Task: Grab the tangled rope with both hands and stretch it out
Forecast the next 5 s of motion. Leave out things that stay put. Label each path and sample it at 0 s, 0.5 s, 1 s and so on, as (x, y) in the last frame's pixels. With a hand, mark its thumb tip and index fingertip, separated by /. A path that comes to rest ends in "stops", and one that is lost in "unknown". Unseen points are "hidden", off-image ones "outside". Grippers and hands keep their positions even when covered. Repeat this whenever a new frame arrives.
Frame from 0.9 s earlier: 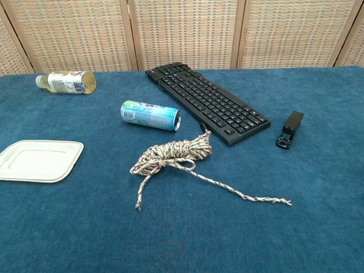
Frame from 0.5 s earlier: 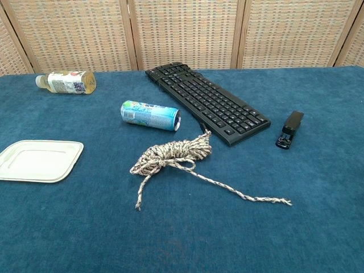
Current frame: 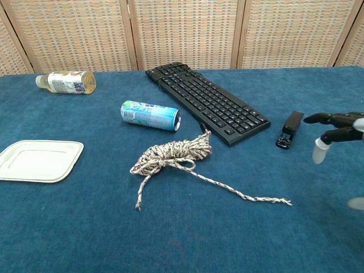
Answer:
left robot hand: outside outside outside outside outside (0, 117)/(23, 85) (72, 158)/(99, 138) (123, 185)/(142, 176) (138, 196)/(151, 192) (141, 198)/(148, 196) (143, 198)/(146, 197)
right robot hand: (349, 203)/(317, 163) (287, 197)/(275, 180) (278, 205)/(269, 192) (269, 204)/(266, 198) (265, 201)/(264, 197) (264, 198)/(264, 194) (263, 195)/(262, 191) (259, 194)/(258, 190) (260, 192)/(259, 188) stops

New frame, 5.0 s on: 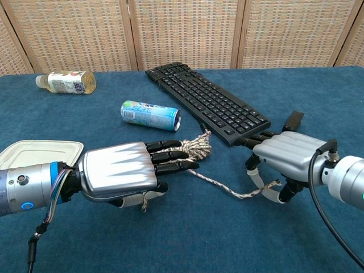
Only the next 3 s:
beige braided rope bundle: (179, 160) (177, 158) (173, 149) (171, 147) (170, 149) (168, 152) (168, 152)
left robot hand: (143, 198)/(146, 197) (124, 177)/(126, 174) (48, 129)/(49, 126) (23, 130)/(24, 127) (12, 121)/(17, 112) (0, 80)/(20, 46) outside
right robot hand: (262, 192)/(262, 188) (272, 176)/(272, 172) (326, 135)/(326, 132) (347, 136)/(347, 133) (358, 129)/(351, 120) (363, 88)/(336, 59) outside

